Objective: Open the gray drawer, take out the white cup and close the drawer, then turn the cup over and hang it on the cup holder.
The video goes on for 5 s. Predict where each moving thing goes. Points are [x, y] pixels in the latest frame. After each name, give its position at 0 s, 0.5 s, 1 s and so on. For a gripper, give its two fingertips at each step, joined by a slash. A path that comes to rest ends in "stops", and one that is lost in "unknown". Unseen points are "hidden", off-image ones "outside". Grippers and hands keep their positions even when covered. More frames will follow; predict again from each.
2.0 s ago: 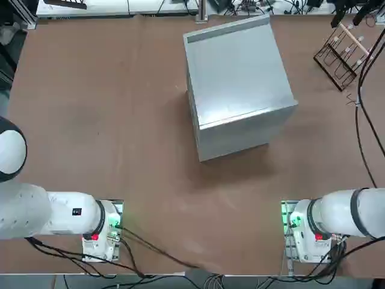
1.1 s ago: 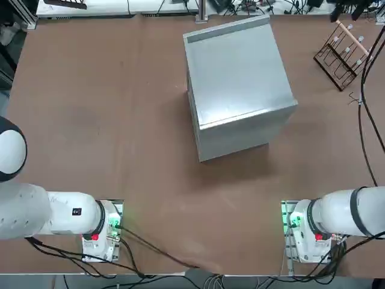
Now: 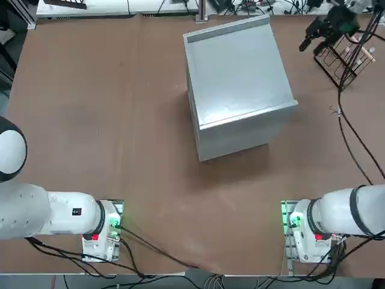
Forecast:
gray-fronted wooden drawer: hidden hidden hidden hidden hidden hidden [282, 75] [288, 73] [297, 71] [304, 69] [304, 69]
white cup with black handle: hidden hidden hidden hidden hidden hidden [277, 78] [283, 76] [292, 75] [298, 73] [298, 73]
right gripper: [301, 49]/[316, 53] [285, 57]/[298, 62] [281, 57]/[291, 65] [279, 58]/[289, 68] [278, 60]/[287, 70] [286, 61]/[294, 72] [304, 63]/[312, 72] [311, 62]/[318, 72] [319, 60]/[325, 70] [327, 57]/[334, 66] [344, 35]/[357, 34]

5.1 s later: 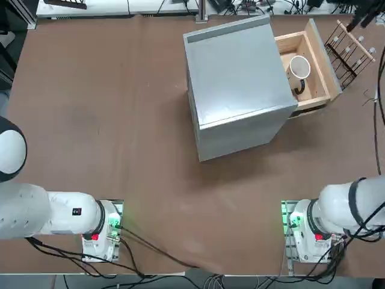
white cup with black handle: [298, 73] [298, 73] [298, 73] [298, 73] [299, 73] [301, 73] [303, 63] [329, 43] [361, 36] [371, 43] [365, 54]
right gripper: [348, 30]/[363, 26] [309, 30]/[324, 27] [295, 48]/[308, 43] [286, 64]/[299, 60] [288, 71]/[298, 67] [292, 72]/[297, 67] [294, 60]/[300, 56] [321, 39]/[326, 35] [356, 36]/[360, 32] [368, 46]/[371, 43] [362, 60]/[366, 57]

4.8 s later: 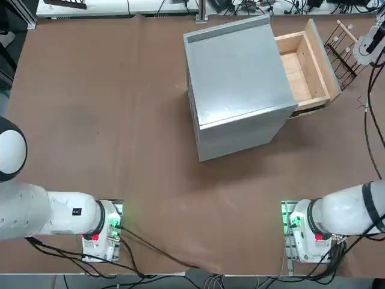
white cup with black handle: [369, 48] [361, 61] [355, 72] [349, 84] [344, 95] [341, 102] stops
right gripper: [366, 52]/[369, 49] [359, 68]/[362, 65] [353, 81]/[356, 78] [349, 91]/[353, 89] [345, 102]/[349, 100] [343, 108]/[347, 107] [346, 112]/[347, 101] [350, 104]/[350, 92] [351, 84]/[350, 75] [339, 71]/[338, 65] [327, 62]/[324, 57]

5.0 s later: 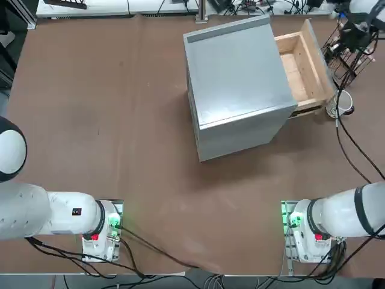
gray-fronted wooden drawer: [300, 70] [283, 74] [268, 77] hidden hidden hidden hidden hidden hidden hidden hidden
right gripper: [327, 62]/[324, 57] [309, 63]/[306, 57] [294, 66]/[291, 60] [285, 67]/[282, 61] [282, 65]/[279, 59] [291, 60]/[290, 54] [312, 51]/[314, 45] [324, 53]/[325, 50] [344, 70]/[347, 71] [365, 86]/[369, 92] [379, 99]/[383, 110]

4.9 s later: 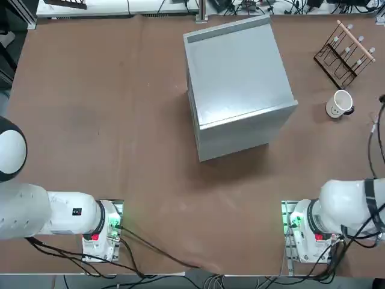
white cup with black handle: [339, 104] [339, 104] [339, 104] [339, 104] [339, 104] [339, 104] [339, 104] [337, 101] [340, 94] [377, 83] [384, 62]
right gripper: [380, 99]/[384, 108] [377, 101]/[377, 114] [372, 102]/[368, 117] [363, 102]/[360, 116] [354, 102]/[351, 116] [350, 105]/[348, 114] [348, 108]/[347, 112] [345, 106]/[343, 110] [347, 101]/[346, 104] outside outside

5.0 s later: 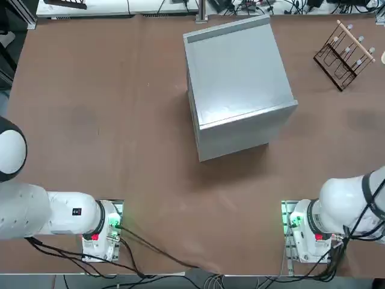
white cup with black handle: [384, 62] [384, 39] [384, 24] hidden hidden [377, 18] [368, 19] [363, 23] [359, 27] [356, 32] [353, 37]
right gripper: outside outside outside outside outside [375, 17]/[377, 21] [365, 18]/[368, 22] [360, 21]/[363, 25] [358, 24]/[361, 28] [355, 29]/[358, 33] [351, 34]/[356, 39]

